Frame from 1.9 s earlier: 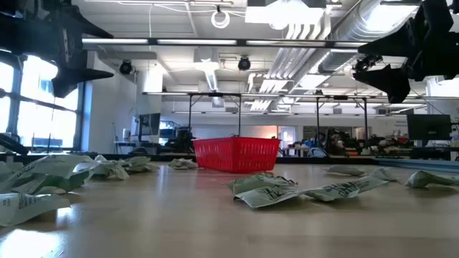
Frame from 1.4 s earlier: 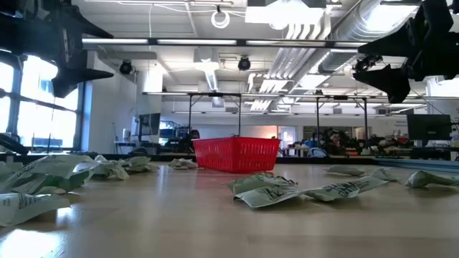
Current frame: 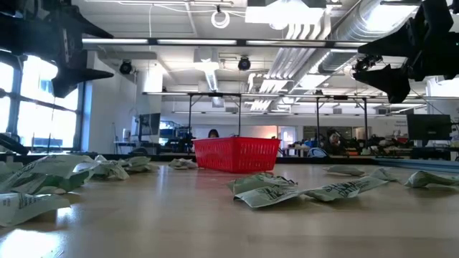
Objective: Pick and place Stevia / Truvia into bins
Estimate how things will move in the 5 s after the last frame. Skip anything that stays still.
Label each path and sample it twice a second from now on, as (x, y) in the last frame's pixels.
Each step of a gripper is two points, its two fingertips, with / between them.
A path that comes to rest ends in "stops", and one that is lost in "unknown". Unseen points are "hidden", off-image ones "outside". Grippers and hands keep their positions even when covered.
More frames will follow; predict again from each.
pale green sweetener packet: (344, 171) (344, 171) (344, 171) (344, 171) (344, 171) (344, 171) (344, 171) (344, 171) (344, 171) (339, 170) (267, 109)
robot's right gripper: (358, 53)/(352, 77) (358, 53)/(352, 76) (358, 53)/(352, 76) (360, 23)/(354, 56) (342, 60)/(349, 90) (360, 142)/(367, 145) (343, 167)/(343, 166) (344, 186)/(335, 177) (348, 187)/(341, 180) (341, 182)/(343, 182) (252, 86)/(252, 87)

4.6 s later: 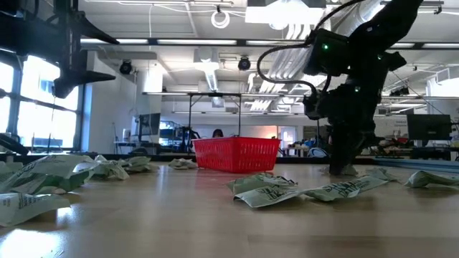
pale green sweetener packet: (339, 170) (250, 94) hidden hidden hidden hidden hidden hidden hidden hidden hidden
pale green sweetener packet: (179, 164) (179, 164) (179, 164) (179, 164) (179, 164) (179, 164) (179, 164) (174, 166) (171, 164) (166, 161) (163, 159)
robot's left gripper: (116, 78)/(121, 43) (116, 78)/(121, 43) (115, 81)/(120, 46) (127, 81)/(133, 46) (142, 121)/(164, 97) (163, 151)/(182, 146) (176, 151)/(185, 149) (171, 168)/(180, 167) (167, 164)/(168, 164) (164, 135)/(165, 135) (149, 138)/(159, 137)
robot's right gripper: (330, 171)/(331, 171) (242, 93)/(242, 94) (227, 104)/(236, 110) (258, 113)/(267, 113) (320, 136)/(328, 130) (352, 133)/(368, 129) (344, 130)/(361, 127) (344, 130)/(360, 127) (343, 130)/(360, 127) (341, 129)/(358, 126) (337, 129)/(354, 127)

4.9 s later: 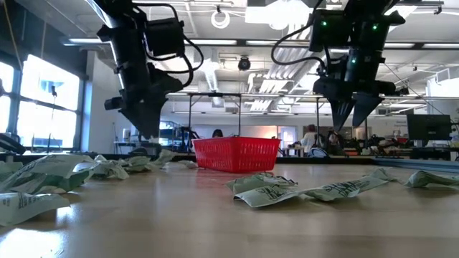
robot's left gripper: (149, 138)/(157, 137) (163, 141)/(172, 140) (163, 154)/(171, 153) (168, 153)/(174, 152) (166, 158)/(169, 157) (161, 167)/(163, 167) (170, 159)/(170, 159) (160, 148)/(162, 147) (151, 155)/(170, 151) (163, 162)/(172, 159) (172, 159)/(173, 159)

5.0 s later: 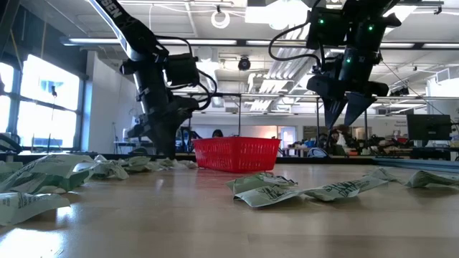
pale green sweetener packet: (169, 164) (179, 132) hidden hidden hidden hidden hidden hidden hidden hidden hidden
pale green sweetener packet: (187, 164) (187, 164) (187, 164) (187, 164) (187, 164) (187, 164) (174, 164) (173, 140) hidden hidden hidden
robot's left gripper: (172, 159)/(173, 159) (175, 139)/(175, 138) (213, 100)/(213, 100) (194, 106)/(200, 98) (192, 128)/(190, 129) (191, 156)/(186, 159) (184, 167)/(182, 168) (160, 146)/(160, 146) (230, 106)/(230, 106) (206, 116)/(214, 114) (180, 99)/(185, 97)
robot's right gripper: (329, 127)/(346, 125) (330, 128)/(346, 126) (330, 128)/(346, 126) (330, 128)/(346, 127) (330, 129)/(346, 128) (329, 129)/(346, 128) (329, 129)/(346, 128) (327, 128)/(343, 126) (327, 129)/(344, 129) (330, 129)/(345, 132) (366, 142)/(377, 145)

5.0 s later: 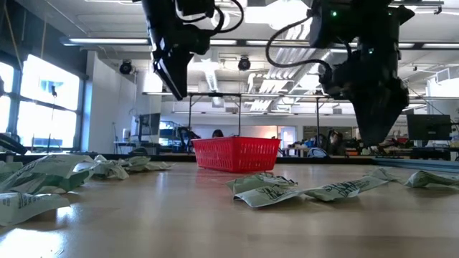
pale green sweetener packet: (379, 175) (375, 175) (371, 174) (368, 174) (368, 174) (368, 174) (369, 176) (340, 169) (304, 142) (268, 114) hidden
robot's left gripper: (180, 99)/(185, 97) (178, 100)/(181, 98) (186, 98)/(189, 96) (188, 93)/(192, 87) (162, 86)/(166, 79) (152, 84)/(157, 78) (153, 84)/(159, 79) (162, 88)/(167, 84) (175, 94)/(181, 89) (166, 80)/(171, 74) (150, 54)/(156, 47)
robot's right gripper: (366, 142)/(377, 145) (393, 179)/(380, 176) (388, 179)/(379, 174) (359, 155)/(348, 148) (371, 160)/(340, 152) (377, 179)/(338, 172) (369, 183)/(349, 180) (342, 172)/(342, 172) (310, 109)/(310, 109) (269, 103)/(269, 103) (251, 120)/(251, 120)

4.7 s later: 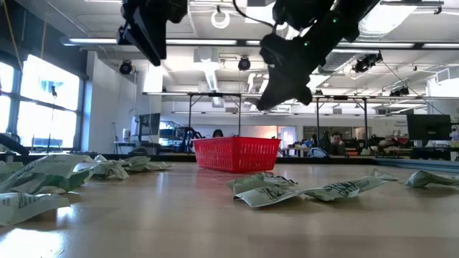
robot's left gripper: (158, 65)/(164, 59) (151, 53)/(157, 46) (157, 53)/(163, 46) (187, 46)/(193, 37) (188, 46)/(193, 36) (188, 46)/(193, 36) (183, 49)/(188, 39) (183, 49)/(188, 39) (191, 44)/(198, 33) stops
robot's right gripper: (259, 109)/(259, 109) (246, 123)/(247, 124) (269, 122)/(278, 130) (352, 111)/(353, 112) (336, 108)/(340, 111) (338, 110)/(339, 112) (318, 128)/(318, 129) (309, 125)/(308, 126) (305, 123)/(306, 125) stops

